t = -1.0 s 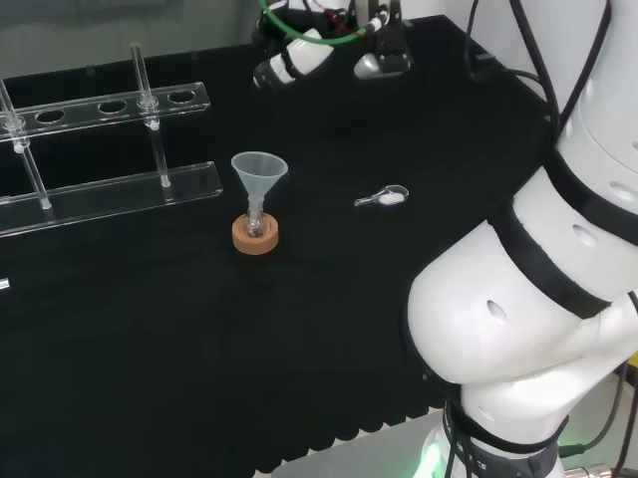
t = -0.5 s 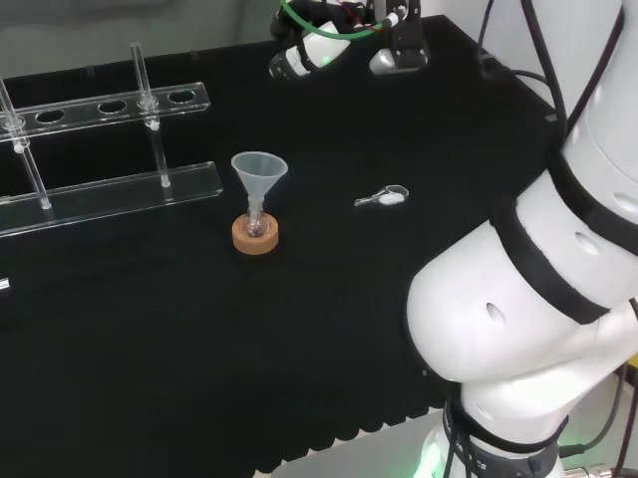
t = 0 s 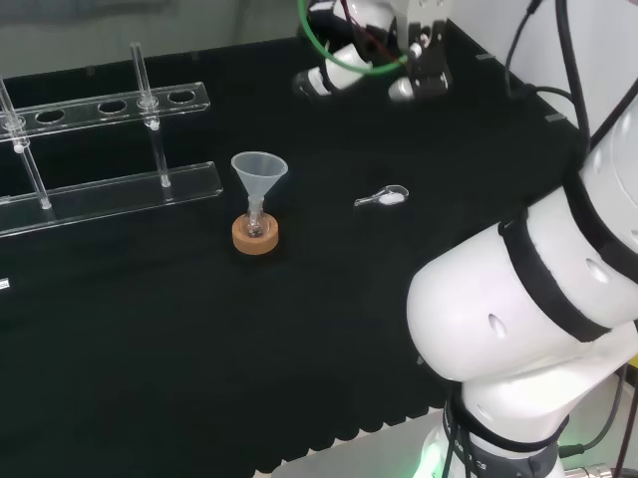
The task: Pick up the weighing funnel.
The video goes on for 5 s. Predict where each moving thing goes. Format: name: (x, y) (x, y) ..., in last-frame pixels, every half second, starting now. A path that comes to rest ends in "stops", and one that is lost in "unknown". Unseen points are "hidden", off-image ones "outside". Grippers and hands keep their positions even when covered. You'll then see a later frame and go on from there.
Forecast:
robot's hand: (296, 64) (336, 89) (361, 122) (405, 126) (391, 143) (376, 167) (375, 189) (376, 194) (376, 197) (379, 200) (379, 201)

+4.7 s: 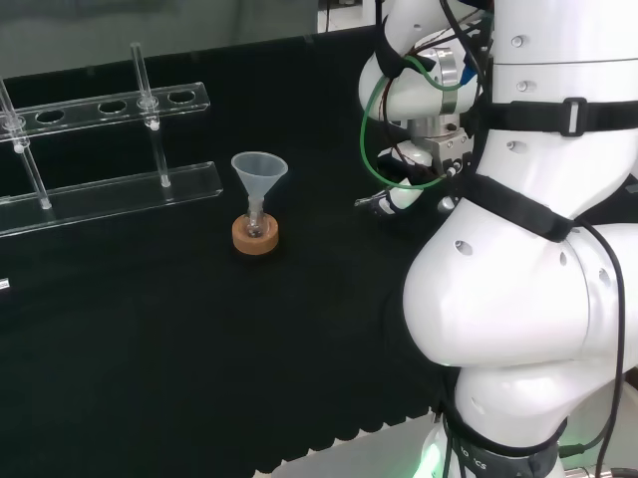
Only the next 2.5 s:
small glass weighing funnel with white powder: (385, 196) (386, 197) (386, 198) (385, 188) (382, 171) (381, 161)
robot's hand: (379, 200) (380, 202) (387, 208) (386, 198) (385, 179) (390, 148)

